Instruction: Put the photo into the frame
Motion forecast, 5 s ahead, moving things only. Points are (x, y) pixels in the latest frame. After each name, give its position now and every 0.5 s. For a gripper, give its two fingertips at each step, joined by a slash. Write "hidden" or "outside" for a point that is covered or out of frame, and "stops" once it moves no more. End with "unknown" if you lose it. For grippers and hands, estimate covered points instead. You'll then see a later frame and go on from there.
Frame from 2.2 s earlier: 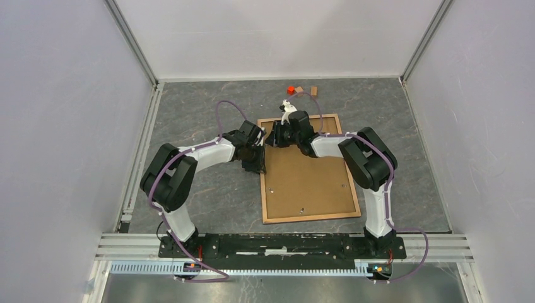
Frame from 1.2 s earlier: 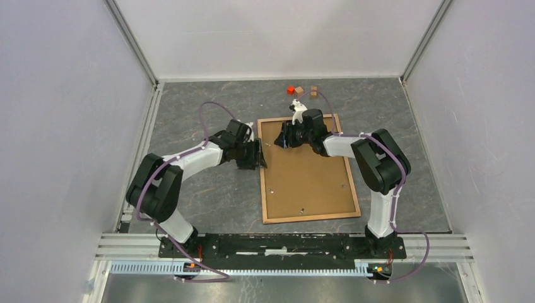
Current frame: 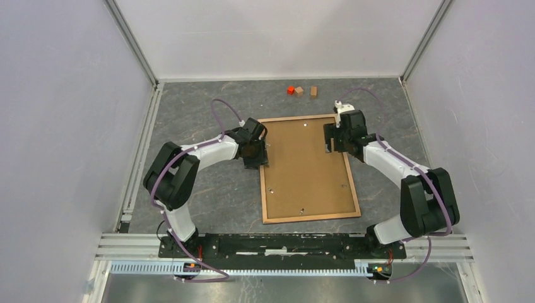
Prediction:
robot's right gripper: (326, 146)/(345, 143) (335, 147)/(350, 145) (334, 137)/(345, 137) (338, 137)/(343, 137) (340, 138)/(342, 138) (329, 152)/(351, 153) (340, 178)/(356, 182) (340, 183)/(355, 189) stops

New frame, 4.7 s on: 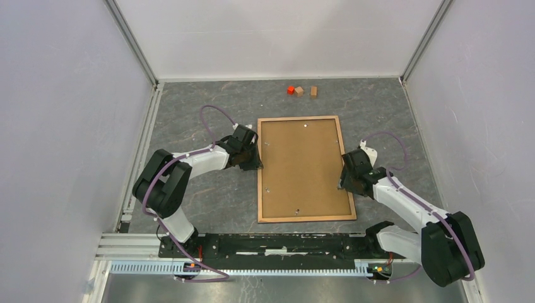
robot's left gripper: (258, 167)/(262, 167) (258, 167)/(262, 167) (258, 167)/(262, 166) (258, 167)/(262, 166) (258, 167)/(262, 167) (258, 167)/(261, 167) (258, 167)/(261, 167) (258, 167)/(261, 166) (258, 167)/(261, 167) (245, 174)/(262, 170) (261, 214)/(281, 208)
robot's right gripper: (342, 185)/(356, 189) (340, 186)/(352, 192) (340, 187)/(351, 191) (340, 188)/(350, 190) (340, 187)/(350, 188) (340, 188)/(350, 188) (341, 189)/(350, 188) (346, 190)/(351, 189) (345, 190)/(356, 189) (326, 178)/(349, 174) (335, 173)/(351, 172)

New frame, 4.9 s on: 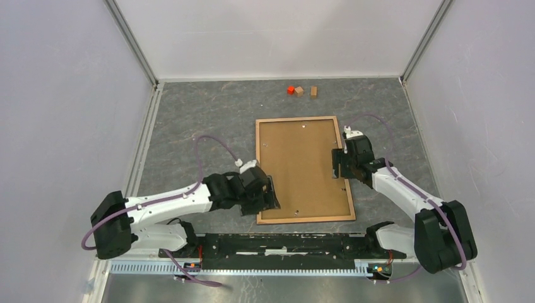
wooden picture frame: (301, 169) (297, 166) (289, 161) (281, 159) (280, 155) (291, 165) (284, 174) (281, 176) stops
robot's left gripper: (259, 210)/(279, 205) (275, 224)/(295, 213) (267, 223)/(283, 205) (260, 207)/(269, 192) (261, 202)/(264, 197) (250, 198)/(254, 197) (225, 190)/(229, 190) stops
robot's right gripper: (334, 172)/(352, 171) (343, 178)/(346, 178) (330, 178)/(330, 178) (316, 184)/(316, 184) (315, 169)/(327, 173) (324, 146)/(343, 144) (337, 159)/(355, 157) (328, 172)/(342, 168) (329, 172)/(338, 169) (332, 170)/(338, 169) (335, 171)/(339, 173)

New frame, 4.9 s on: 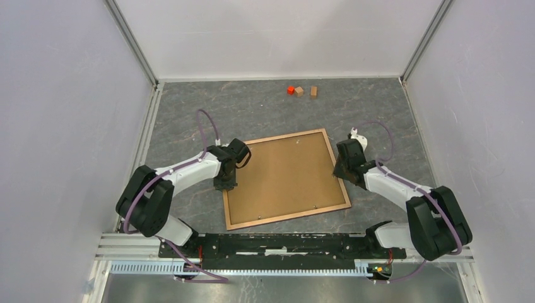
robot's left gripper: (224, 190)/(227, 190) (224, 183)/(228, 184) (226, 176)/(229, 176) (227, 176)/(230, 176) (227, 176)/(230, 177) (227, 176)/(230, 177) (227, 176)/(230, 177) (226, 162)/(229, 162) (217, 148)/(236, 146) (233, 203)/(247, 195) (238, 188)/(238, 188)
robot's right gripper: (335, 171)/(339, 173) (338, 180)/(342, 182) (324, 162)/(344, 157) (313, 146)/(330, 138) (315, 149)/(327, 139) (313, 146)/(323, 138) (312, 145)/(323, 137) (320, 148)/(323, 147) (315, 157)/(323, 155) (316, 166)/(327, 163) (320, 176)/(332, 173)

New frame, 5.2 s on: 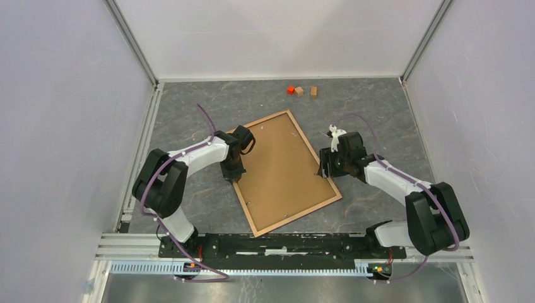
robot's right gripper: (318, 173)/(331, 171) (317, 175)/(327, 170) (316, 174)/(324, 169) (315, 172)/(323, 168) (315, 168)/(322, 166) (316, 165)/(321, 165) (313, 169)/(322, 167) (318, 169)/(322, 168) (309, 172)/(326, 167) (307, 152)/(321, 148) (307, 143)/(317, 140)

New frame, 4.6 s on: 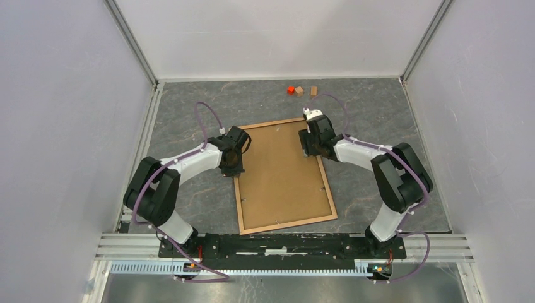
wooden picture frame: (278, 174) (278, 174) (278, 174) (280, 174) (285, 173) (286, 167) (284, 157) (284, 157) (285, 158) (288, 165) (291, 173)
robot's left gripper: (237, 176)/(237, 176) (237, 176)/(237, 176) (237, 176)/(237, 176) (238, 175)/(238, 175) (243, 170)/(243, 170) (243, 157)/(243, 157) (221, 155)/(242, 155) (261, 210)/(277, 194) (278, 212)/(282, 204) (274, 199)/(274, 199) (238, 180)/(239, 180)
robot's right gripper: (306, 150)/(320, 146) (307, 142)/(317, 140) (313, 139)/(314, 139) (311, 143)/(320, 141) (298, 126)/(313, 120) (302, 121)/(317, 115) (312, 125)/(328, 121) (317, 129)/(333, 125) (318, 134)/(334, 130) (317, 138)/(333, 134) (323, 147)/(339, 143)

